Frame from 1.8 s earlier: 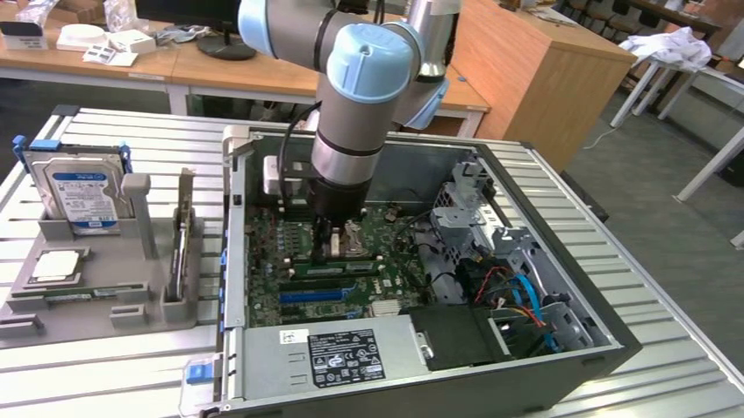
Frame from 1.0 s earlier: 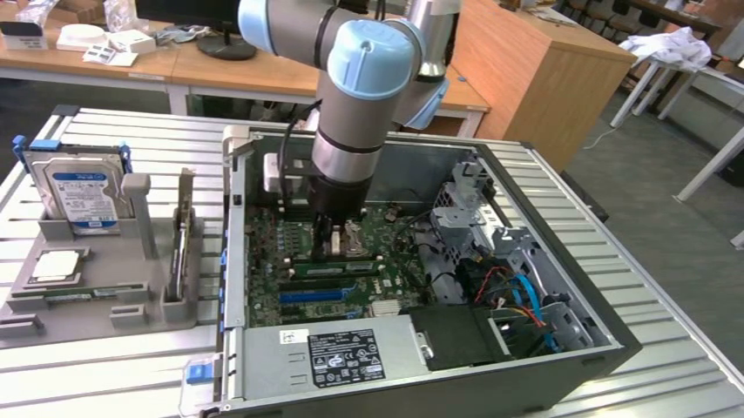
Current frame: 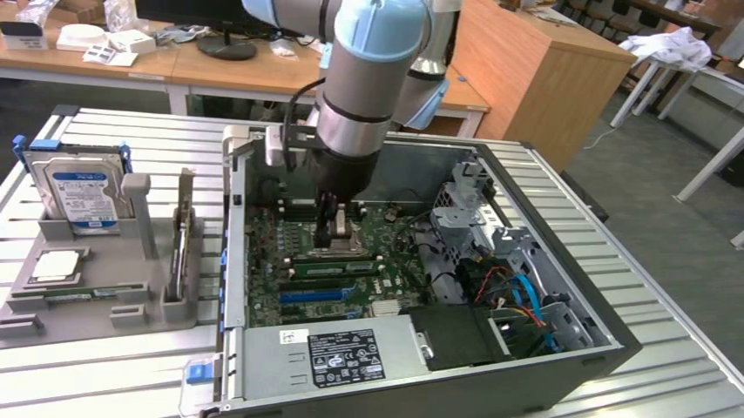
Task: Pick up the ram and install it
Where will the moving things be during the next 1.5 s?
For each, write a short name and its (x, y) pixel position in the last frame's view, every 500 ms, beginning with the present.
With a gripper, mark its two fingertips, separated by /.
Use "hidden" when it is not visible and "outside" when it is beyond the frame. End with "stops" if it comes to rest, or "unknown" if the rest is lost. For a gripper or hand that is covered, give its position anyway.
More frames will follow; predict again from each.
gripper: (320, 244)/(320, 245) (322, 236)/(322, 236) (323, 227)/(323, 228) (324, 221)/(324, 222)

